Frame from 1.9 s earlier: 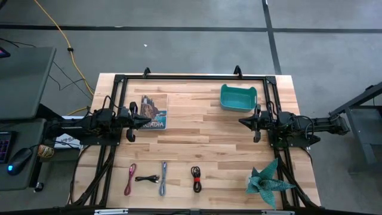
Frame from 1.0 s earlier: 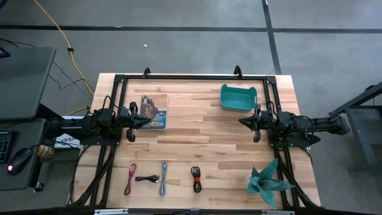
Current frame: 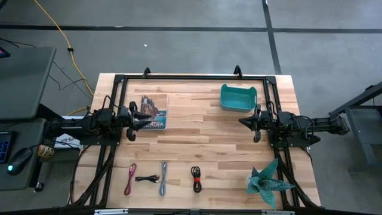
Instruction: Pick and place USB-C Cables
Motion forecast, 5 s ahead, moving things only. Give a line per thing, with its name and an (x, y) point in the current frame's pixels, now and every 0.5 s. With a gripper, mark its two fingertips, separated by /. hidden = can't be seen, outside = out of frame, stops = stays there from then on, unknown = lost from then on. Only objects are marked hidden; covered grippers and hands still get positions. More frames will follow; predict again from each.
robot's left gripper: (151, 117)/(151, 122) (151, 115)/(151, 123) (147, 107)/(147, 115) (148, 96)/(150, 105) (149, 95)/(151, 105) (142, 132)/(134, 141) (134, 140)/(123, 147) (141, 153)/(131, 161) (146, 164)/(138, 173) (146, 171)/(143, 181) (147, 172)/(145, 182)

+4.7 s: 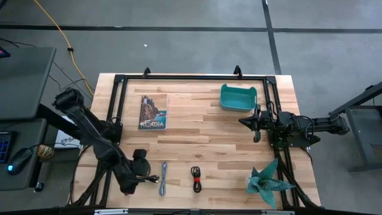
small black bundled USB-C cable: (147, 179) (147, 179) (147, 179) (147, 178) (147, 178) (147, 178) (145, 170) (142, 164) (151, 147) (160, 124) (161, 113)
robot's left gripper: (148, 172)/(145, 181) (147, 172)/(146, 181) (147, 172)/(146, 181) (147, 172)/(146, 180) (147, 176)/(147, 177) (145, 176)/(145, 177) (145, 168)/(145, 168) (137, 166)/(137, 166) (152, 144)/(152, 144) (160, 123)/(160, 124) (160, 114)/(160, 114)

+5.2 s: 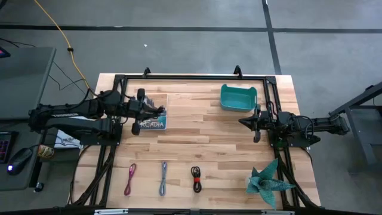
small black bundled USB-C cable: (160, 112) (159, 110) (159, 110) (159, 110) (158, 109) (158, 109) (158, 109) (159, 109) (160, 109) (164, 109) (179, 108)
robot's left gripper: (160, 113)/(160, 114) (160, 112)/(160, 112) (160, 112)/(160, 112) (160, 112)/(160, 112) (160, 111)/(160, 111) (160, 111)/(160, 111) (160, 111)/(160, 111) (160, 111)/(160, 111) (160, 111)/(160, 112) (166, 111)/(166, 111) (183, 107)/(183, 107)
robot's right gripper: (238, 121)/(238, 121) (238, 121)/(238, 121) (238, 121)/(238, 121) (250, 111)/(250, 111) (260, 95)/(260, 95) (243, 104)/(243, 104) (244, 105)/(244, 105) (243, 106)/(243, 105) (243, 109)/(244, 100) (229, 109)/(231, 99) (210, 105)/(210, 95)

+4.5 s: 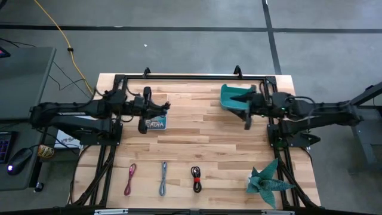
small black bundled USB-C cable: (165, 109) (180, 108) (195, 108) (206, 107) (209, 107) (209, 107) (209, 107) (209, 107) (208, 107) (214, 107) (221, 107)
robot's left gripper: (167, 111)/(167, 111) (184, 107)/(184, 107) (199, 106)/(199, 107) (210, 108)/(210, 109) (212, 108)/(212, 108) (212, 108)/(212, 108) (212, 108)/(212, 108) (212, 108)/(212, 108) (212, 105)/(211, 112) (211, 104)/(211, 114) (196, 96)/(196, 106)
robot's right gripper: (227, 108)/(229, 98) (209, 105)/(209, 96) (205, 108)/(204, 98) (205, 108)/(204, 98) (204, 109)/(204, 99) (204, 107)/(204, 101) (204, 105)/(204, 103) (204, 105)/(204, 103) (204, 105)/(204, 103) (204, 105)/(204, 103) (212, 106)/(212, 104)

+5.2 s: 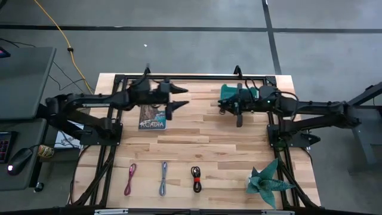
small black bundled USB-C cable: (223, 107) (231, 108) (239, 109) (244, 110) (244, 110) (244, 110) (244, 110) (244, 110) (244, 109) (243, 108) (238, 97)
robot's left gripper: (187, 92)/(188, 102) (164, 94)/(165, 104) (160, 93)/(161, 104) (160, 93)/(161, 104) (158, 91)/(160, 98) (155, 101)/(155, 101) (156, 112)/(156, 112) (151, 113)/(151, 113) (152, 121)/(152, 121) stops
robot's right gripper: (219, 105)/(219, 103) (239, 100)/(240, 98) (241, 107)/(241, 104) (241, 107)/(241, 105) (241, 107)/(241, 105) (241, 107)/(241, 105) (241, 107)/(241, 105) (241, 108)/(241, 105) (240, 108)/(241, 106) (240, 108)/(241, 106) (234, 96)/(234, 95)

